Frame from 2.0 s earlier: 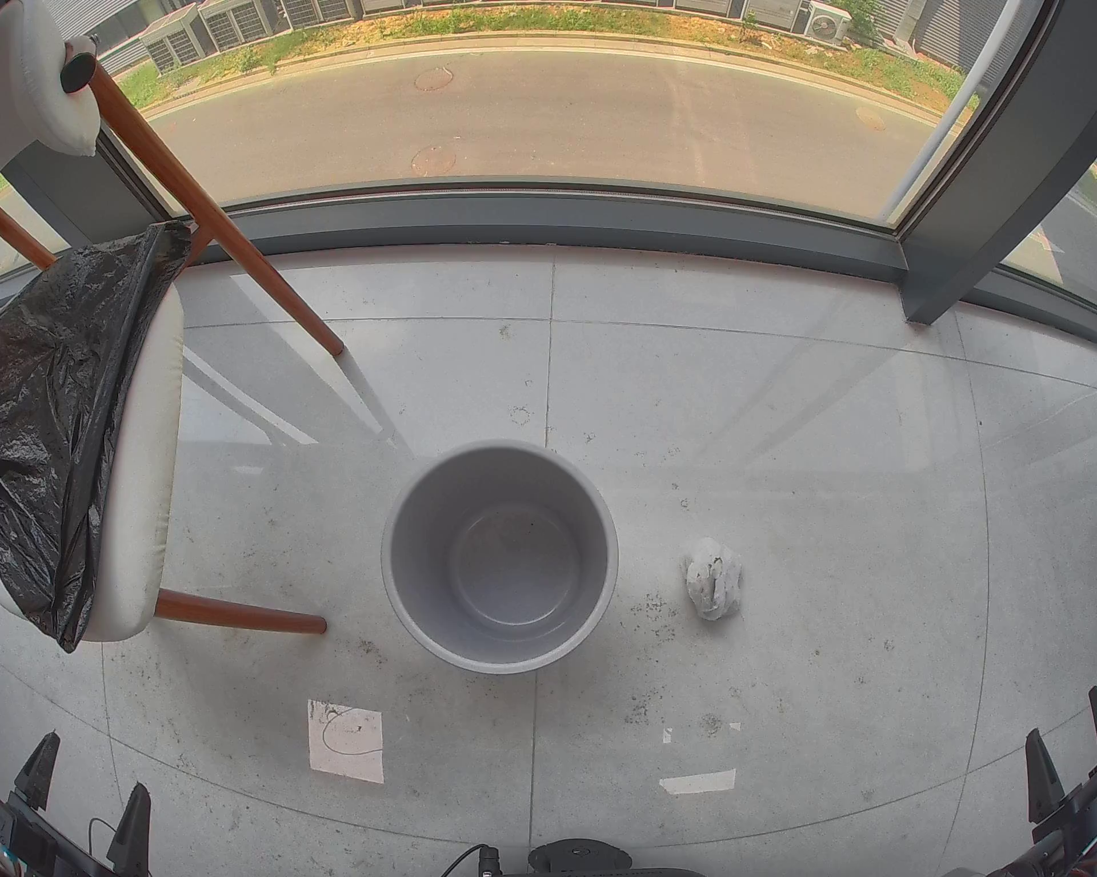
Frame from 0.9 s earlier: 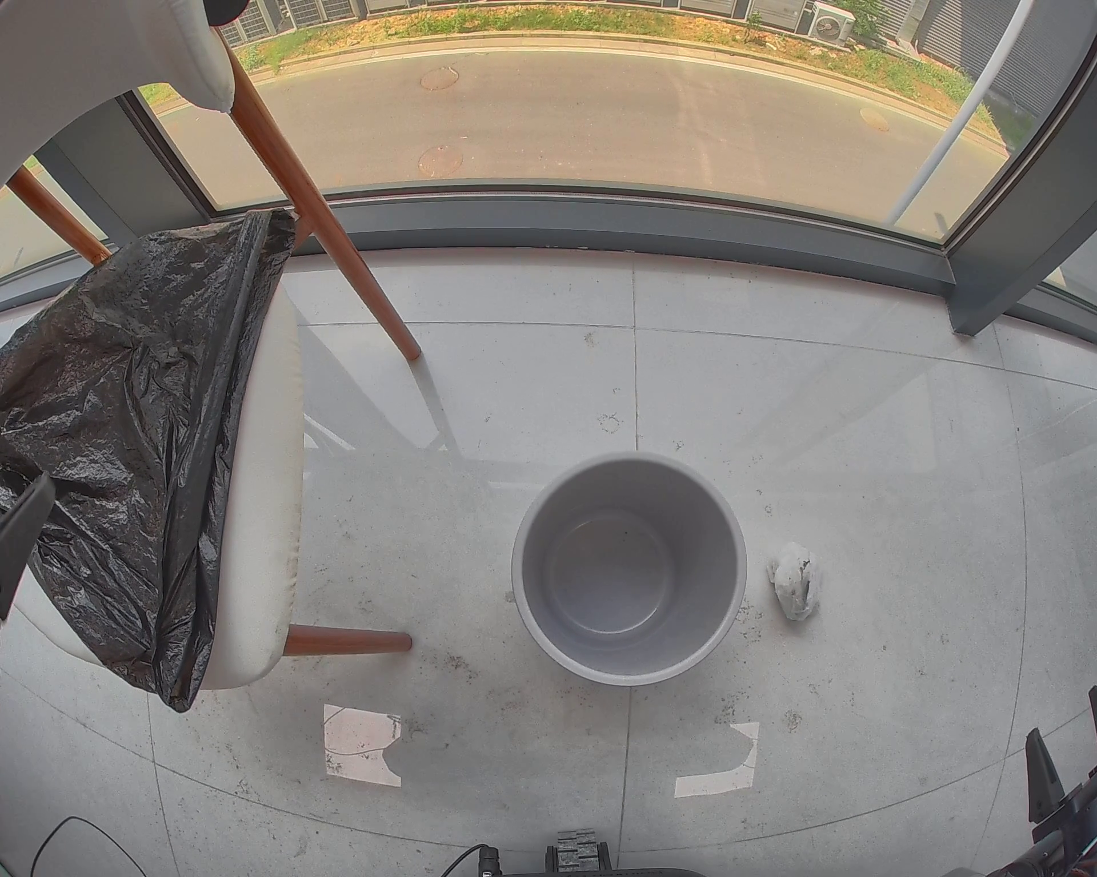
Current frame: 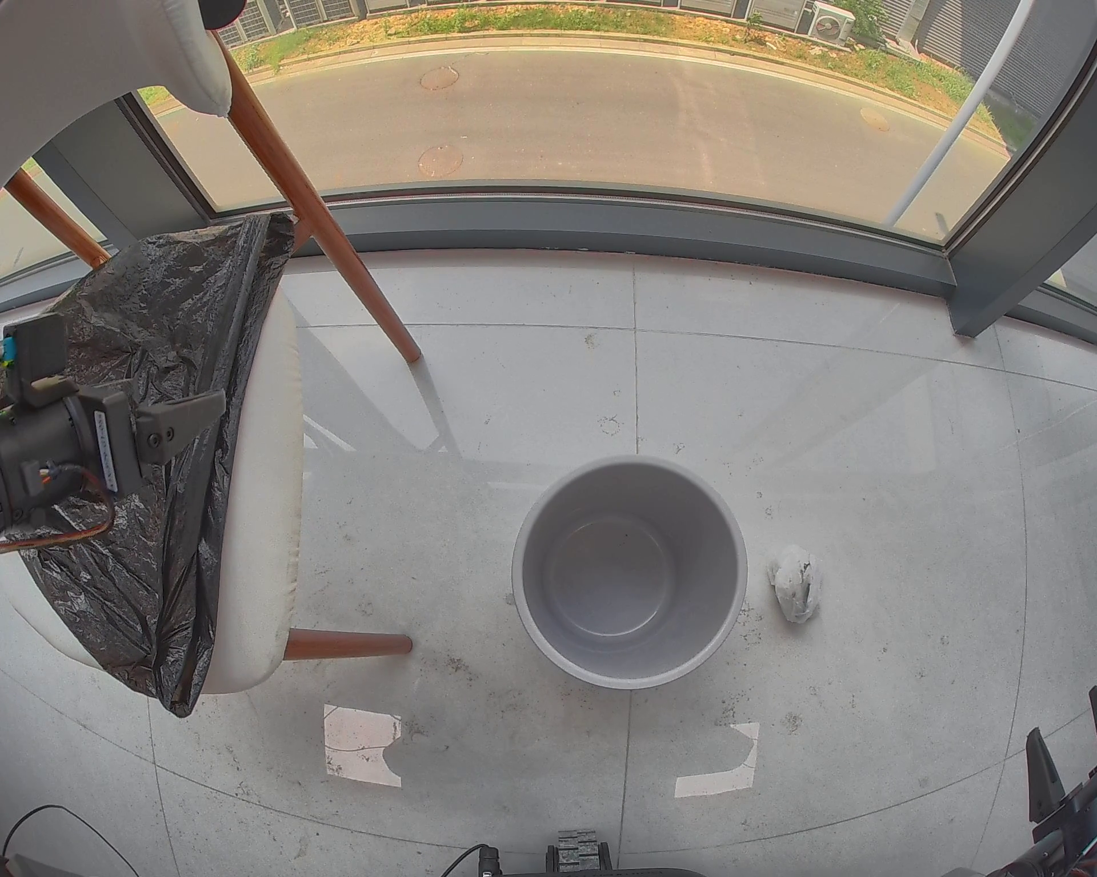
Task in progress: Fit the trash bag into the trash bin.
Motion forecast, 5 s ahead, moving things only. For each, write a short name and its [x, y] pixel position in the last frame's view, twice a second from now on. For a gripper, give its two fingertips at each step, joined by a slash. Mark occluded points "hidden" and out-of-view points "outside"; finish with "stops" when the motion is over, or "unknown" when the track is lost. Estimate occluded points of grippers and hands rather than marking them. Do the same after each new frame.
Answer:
black trash bag: [144, 442] [144, 442] [144, 446] [128, 456] [89, 473] [122, 445] [178, 388] [269, 458] [328, 520] [387, 582] [393, 573]
crumpled white plastic wad: [794, 584] [794, 584] [794, 584] [794, 584] [794, 584] [792, 584] [773, 588] [729, 596] [705, 602] [680, 608] [680, 608]
robot's left gripper: [135, 387]/[222, 398] [172, 386]/[262, 395] [211, 422]/[238, 426] [178, 427]/[184, 427] [138, 447]/[142, 447] [148, 450]/[148, 448] [113, 479]/[104, 480] [142, 653]/[127, 655] [267, 588]/[256, 589] [280, 607]/[273, 607] [263, 593]/[258, 593]

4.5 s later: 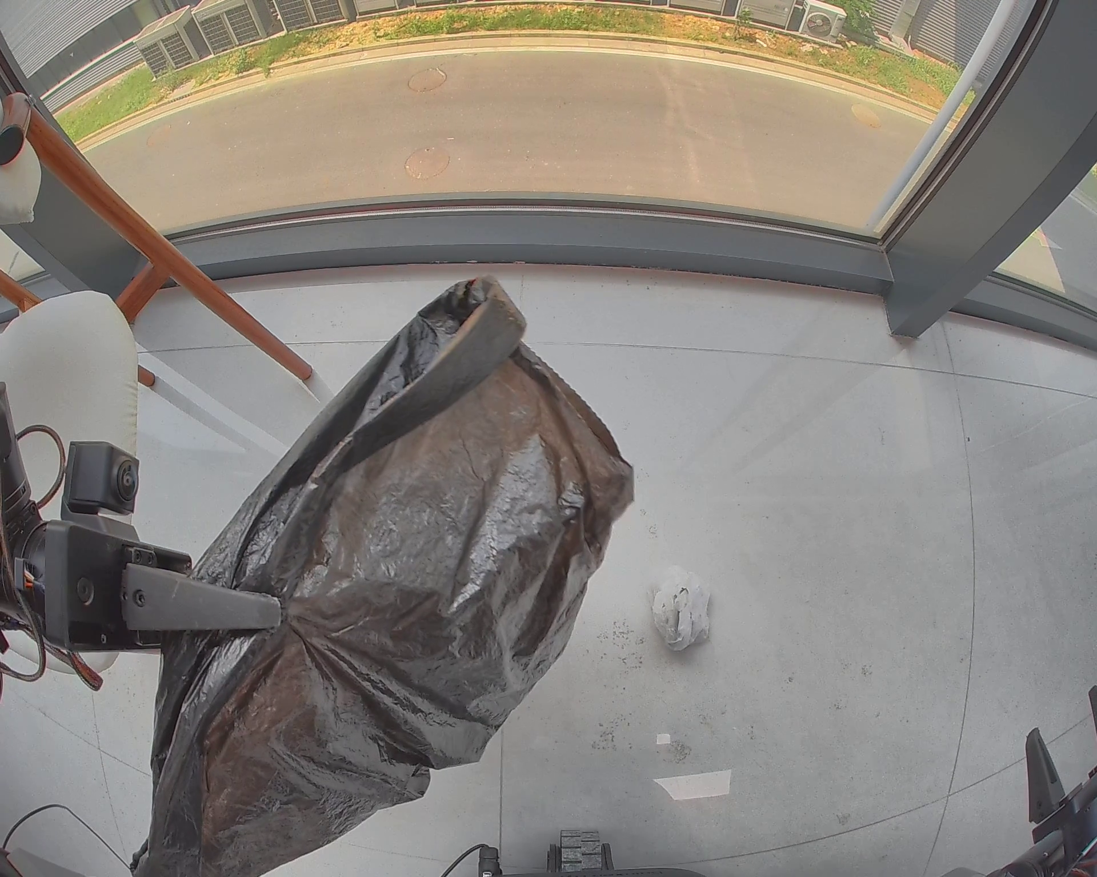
black trash bag: [387, 582] [393, 573] [398, 564] [415, 554] [446, 546] [459, 552] [456, 554] [451, 555] [451, 556] [450, 559] [472, 560]
robot's left gripper: [280, 607]/[273, 607] [263, 593]/[258, 593] [339, 602]/[341, 605] [396, 581]/[401, 584] [436, 581]/[442, 584] [463, 584]/[469, 588] [464, 583]/[470, 587] [455, 572]/[462, 575] [458, 574]/[465, 578] [457, 576]/[463, 580] [426, 560]/[503, 593]
robot's right gripper: [1034, 731]/[1091, 693] [1034, 731]/[1091, 693] [1031, 733]/[1090, 694] [1096, 621]/outside [938, 437]/[967, 471] [498, 338]/[615, 402] [449, 373]/[562, 429] [489, 428]/[602, 475] [469, 440]/[570, 474] [504, 467]/[509, 468] [518, 464]/[523, 465]

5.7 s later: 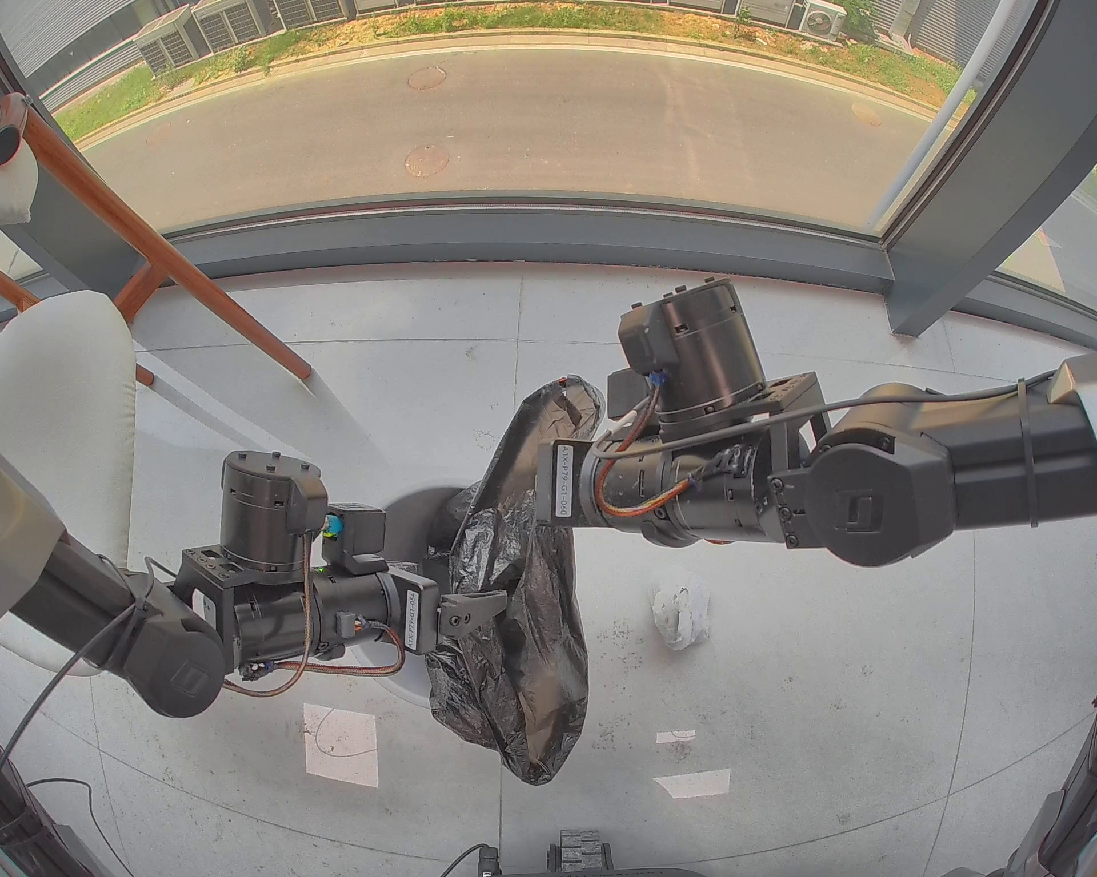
black trash bag: [516, 593] [526, 593] [514, 572] [523, 575] [527, 576] [523, 576] [526, 576] [519, 571] [461, 563] [449, 589] [448, 604]
robot's left gripper: [416, 572]/[501, 598] [489, 590]/[492, 591] [436, 559]/[440, 559] [330, 518]/[333, 518] [371, 598]/[375, 599] [389, 581]/[473, 604] [490, 560]/[506, 562] [449, 525]/[453, 526] [363, 556]/[367, 556] [288, 599]/[292, 599] [291, 648]/[359, 678]
robot's right gripper: [540, 485]/[545, 485] [562, 496]/[567, 496] [580, 491]/[584, 491] [602, 498]/[606, 497] [609, 484]/[613, 483] [589, 493]/[593, 492] [599, 487]/[603, 486] [622, 496]/[625, 495] [586, 512]/[659, 500] [632, 540]/[707, 525] [670, 551]/[743, 533]

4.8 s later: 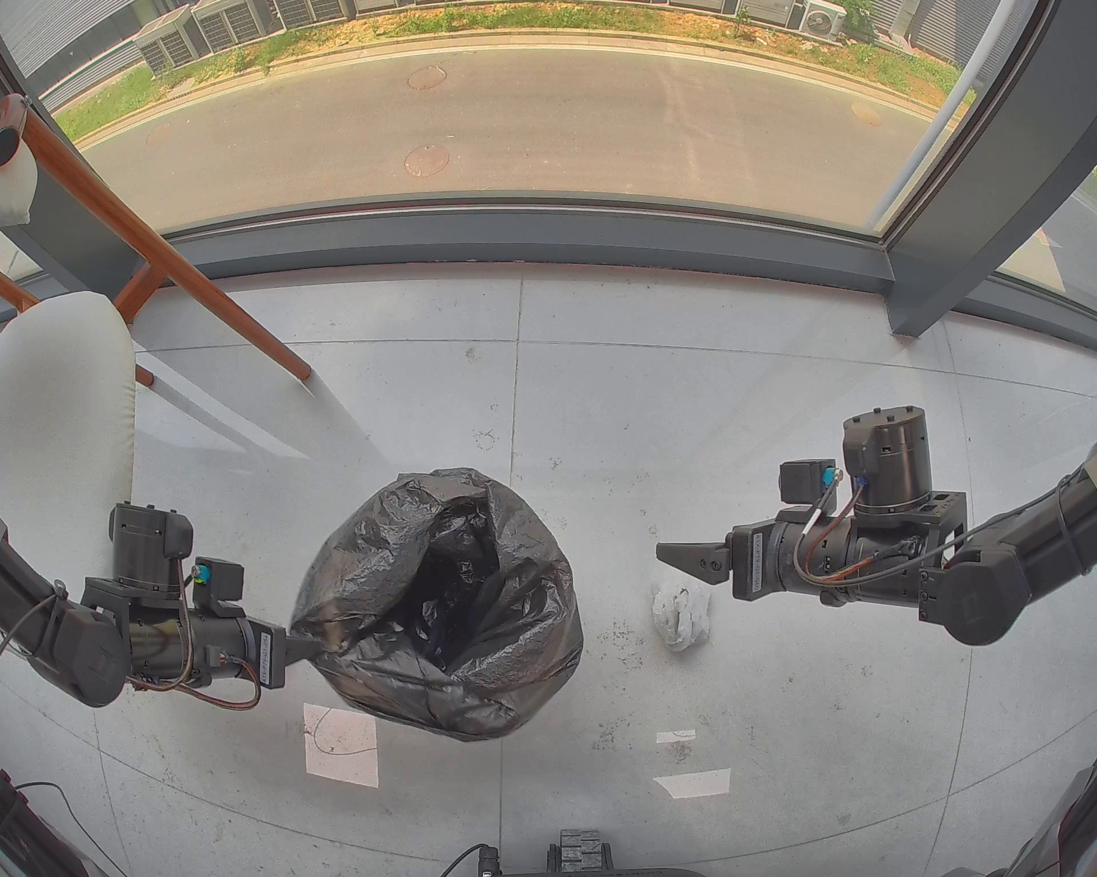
black trash bag: [446, 605] [453, 603] [454, 603] [454, 579] [475, 534] [557, 533] [622, 524] [636, 517] stops
crumpled white plastic wad: [680, 608] [680, 608] [680, 608] [680, 588] [692, 550] [751, 546] [793, 539] [803, 533] [801, 521] [793, 493] [732, 475]
robot's left gripper: [285, 635]/[318, 645] [342, 683]/[409, 723] [311, 644]/[383, 682] [263, 663]/[334, 705] [237, 625]/[312, 665] [234, 614]/[310, 653] [223, 519]/[304, 536] [255, 509]/[343, 539] [263, 503]/[353, 533] [247, 493]/[337, 529] [109, 415]/[186, 450]
robot's right gripper: [661, 552]/[735, 535] [687, 567]/[759, 547] [781, 586]/[846, 574] [817, 575]/[879, 573] [797, 537]/[858, 539] [791, 531]/[850, 526] [780, 520]/[837, 518] [790, 527]/[845, 527] [812, 525]/[816, 525] [835, 475]/[840, 476] [732, 504]/[738, 503]

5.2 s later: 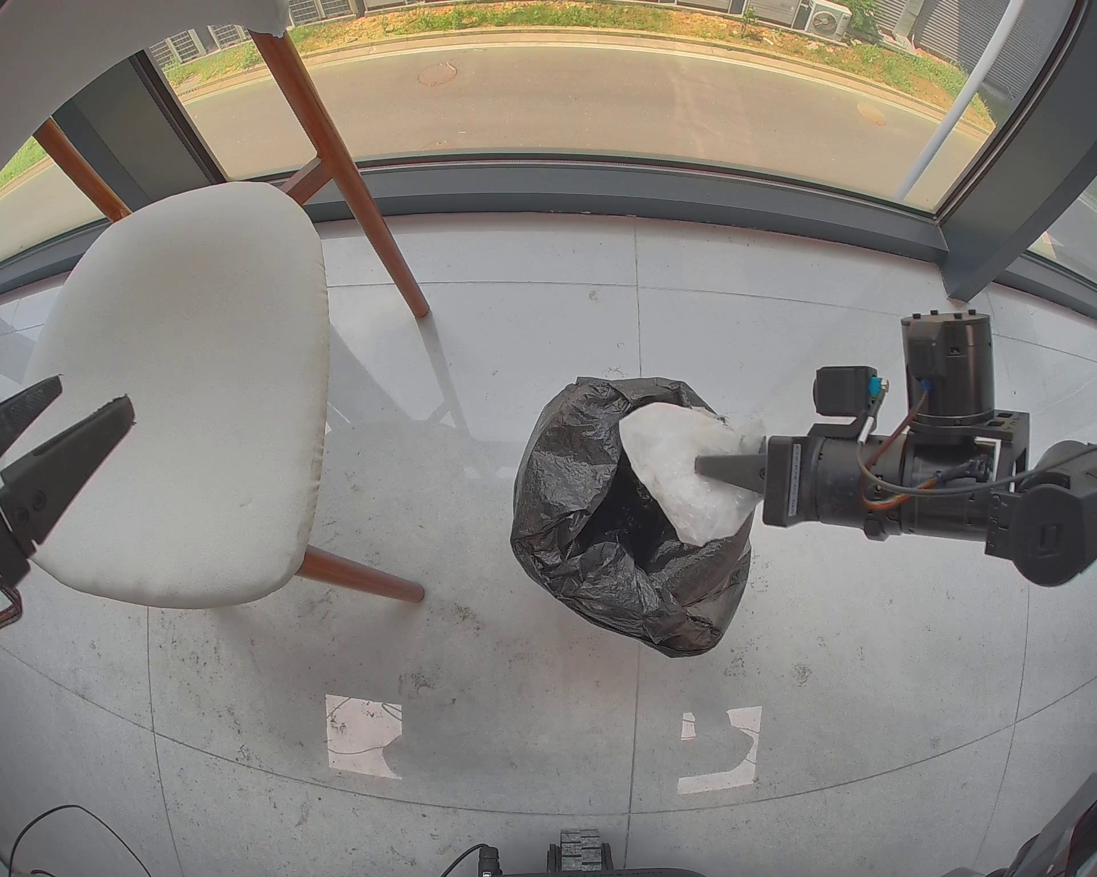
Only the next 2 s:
crumpled white plastic wad: [692, 471] [620, 509] stops
robot's left gripper: [58, 386]/[125, 409] outside/[34, 383] outside [26, 704]/[98, 764] [64, 732]/[141, 787]
robot's right gripper: [698, 466]/[704, 466] [713, 393]/[782, 402] [974, 435]/[1016, 436] [1050, 668]/outside [1036, 726]/[1092, 693]

